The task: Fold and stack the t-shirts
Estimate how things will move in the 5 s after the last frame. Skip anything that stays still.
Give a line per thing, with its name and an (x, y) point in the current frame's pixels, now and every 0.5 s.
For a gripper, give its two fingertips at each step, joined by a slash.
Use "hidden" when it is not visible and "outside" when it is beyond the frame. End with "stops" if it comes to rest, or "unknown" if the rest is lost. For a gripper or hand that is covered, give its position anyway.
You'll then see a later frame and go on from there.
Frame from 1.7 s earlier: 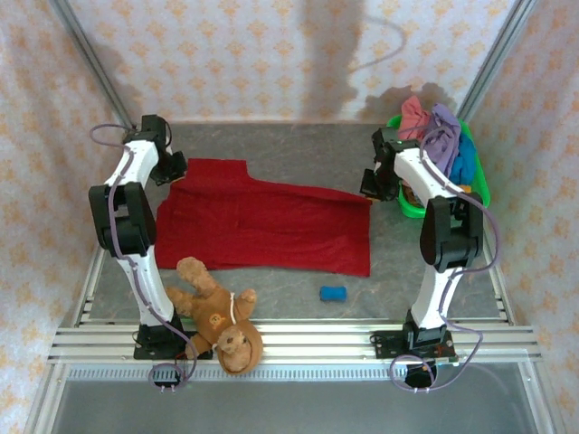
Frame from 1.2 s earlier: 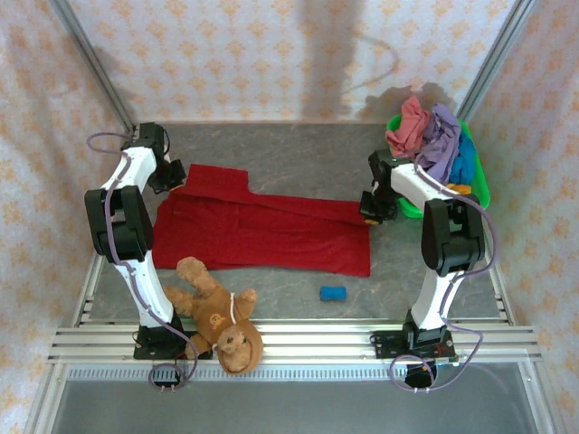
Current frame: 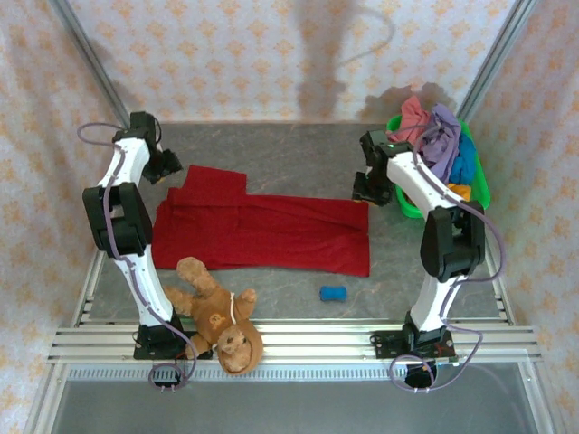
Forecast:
robot's left gripper: (163, 179)/(176, 172) (184, 175)/(195, 170) (189, 172)/(196, 169) (194, 171)/(194, 171) (197, 174)/(197, 174) (196, 177)/(196, 177) (196, 182)/(196, 182) (197, 188)/(197, 188) (196, 190)/(197, 190) (188, 192)/(188, 192) (183, 224)/(183, 224)
robot's right gripper: (359, 201)/(370, 203) (313, 183)/(323, 185) (274, 180)/(284, 182) (254, 176)/(264, 179) (246, 175)/(255, 178) (240, 173)/(248, 176) (241, 178)/(244, 179) (240, 180)/(247, 181) (247, 184)/(247, 184) (250, 187)/(250, 187) (251, 208)/(251, 208)

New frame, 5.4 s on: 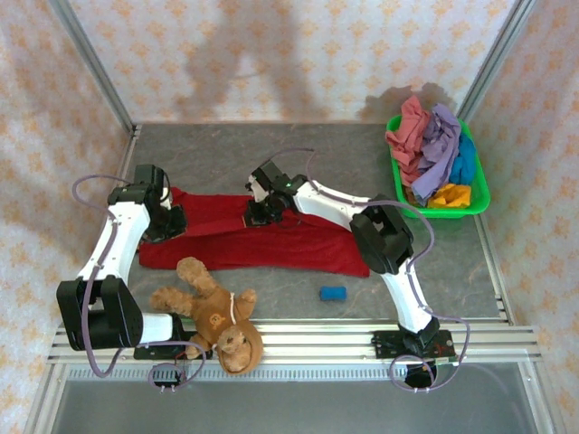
robot's left gripper: (179, 233)/(180, 233) (178, 238)/(179, 238) (165, 241)/(179, 236) (182, 222)/(195, 216) (211, 228)/(224, 225) (219, 249)/(232, 246) (217, 258)/(231, 255) (199, 224)/(212, 219) (189, 206)/(201, 201) (175, 205)/(187, 200) (172, 205)/(183, 199)
robot's right gripper: (247, 224)/(247, 224) (248, 235)/(248, 235) (251, 240)/(261, 238) (273, 211)/(285, 211) (266, 203)/(277, 203) (255, 198)/(266, 198) (251, 220)/(261, 220) (259, 228)/(270, 228) (272, 209)/(283, 211) (283, 209)/(293, 211) (288, 210)/(298, 212)

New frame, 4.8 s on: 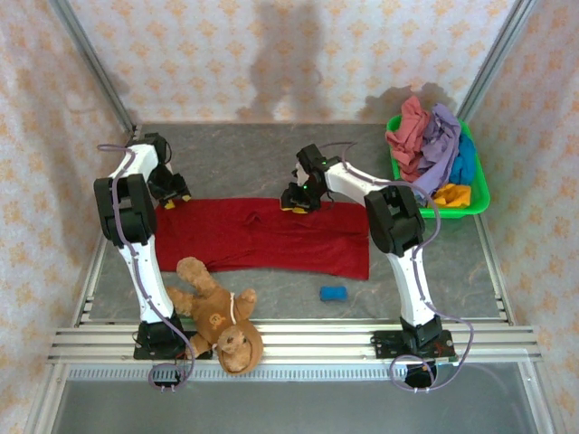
red t-shirt: (256, 234) (264, 230) (274, 226) (280, 224) (283, 222) (287, 217) (292, 209) (291, 206) (290, 202) (287, 202) (279, 206)
robot's left gripper: (173, 206)/(184, 201) (182, 193)/(193, 187) (210, 166)/(219, 158) (214, 175)/(225, 166) (226, 203)/(238, 196) (239, 183)/(250, 175) (243, 162)/(253, 153) (236, 187)/(247, 178) (249, 168)/(259, 159) stops
robot's right gripper: (285, 210)/(295, 212) (292, 209)/(302, 212) (311, 204)/(323, 207) (317, 209)/(329, 212) (315, 218)/(328, 221) (315, 222)/(328, 225) (303, 235)/(315, 237) (297, 233)/(309, 236) (291, 229)/(303, 232) (263, 229)/(274, 232) (259, 231)/(271, 235)

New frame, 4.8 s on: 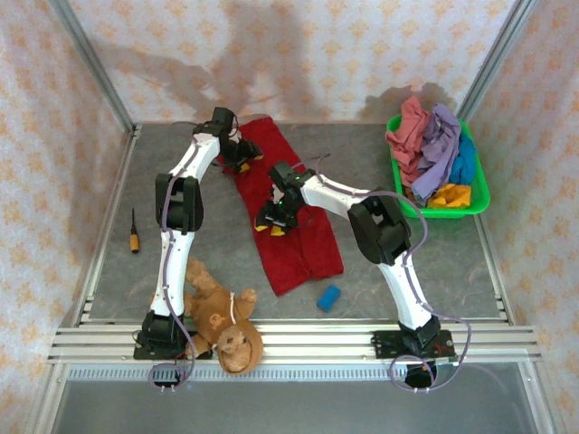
red t-shirt: (282, 204) (275, 209) (268, 213) stops
robot's left gripper: (248, 168)/(259, 158) (242, 170)/(255, 162) (227, 173)/(242, 168) (224, 151)/(238, 146) (230, 138)/(240, 135) (232, 140)/(242, 137) (238, 139)/(243, 137) (238, 140)/(245, 137) (239, 139)/(241, 138) (243, 140)/(243, 140) (247, 132)/(247, 132)
robot's right gripper: (259, 229)/(271, 233) (253, 236)/(265, 240) (244, 241)/(257, 245) (270, 208)/(283, 212) (281, 215)/(294, 219) (283, 213)/(295, 218) (285, 214)/(297, 219) stops

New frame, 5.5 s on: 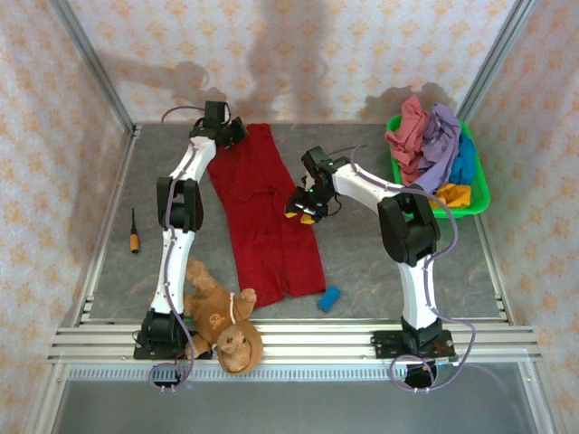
red t-shirt: (265, 214) (265, 214) (265, 214) (265, 213) (268, 212) (269, 212) (269, 212) (270, 211) (274, 210) stops
robot's left gripper: (242, 132)/(242, 132) (230, 143)/(242, 136) (235, 154)/(248, 148) (245, 158)/(258, 151) (264, 151)/(276, 144) (263, 140)/(276, 133) (242, 190)/(257, 183) (230, 201)/(248, 193) (227, 222)/(245, 214) (235, 244)/(251, 239) (233, 273)/(248, 269)
robot's right gripper: (289, 216)/(301, 221) (291, 225)/(303, 230) (292, 230)/(303, 235) (291, 231)/(303, 236) (286, 238)/(297, 243) (291, 234)/(303, 239) (292, 228)/(305, 233) (292, 226)/(305, 231) (306, 218)/(318, 222) (321, 232)/(333, 236) (327, 269)/(337, 273)

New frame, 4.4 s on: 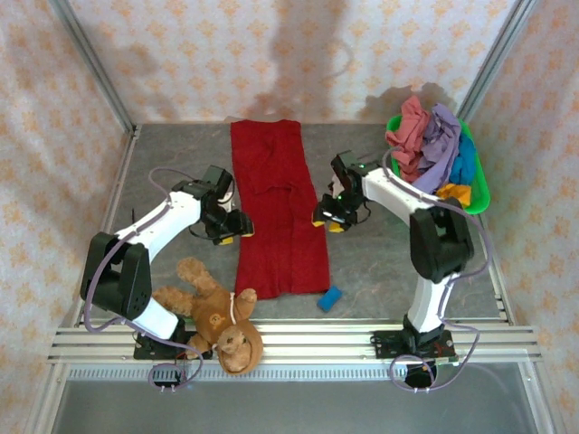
red t-shirt: (277, 210) (277, 210) (277, 210) (277, 207) (275, 193) (274, 182) (273, 175) stops
robot's left gripper: (232, 240)/(249, 234) (234, 270)/(249, 267) (238, 280)/(251, 276) (248, 276)/(248, 276) (257, 243)/(257, 243) (250, 209)/(251, 209) (244, 182)/(244, 182) (240, 175)/(240, 175) (231, 177)/(239, 167) (238, 184)/(247, 172) (237, 195)/(247, 183)
robot's right gripper: (316, 225)/(329, 229) (328, 266)/(338, 269) (323, 276)/(333, 279) (324, 273)/(324, 273) (318, 244)/(318, 244) (309, 196)/(309, 196) (310, 177)/(310, 177) (304, 165)/(304, 165) (300, 165)/(311, 174) (302, 169)/(313, 179) (300, 164)/(310, 176)

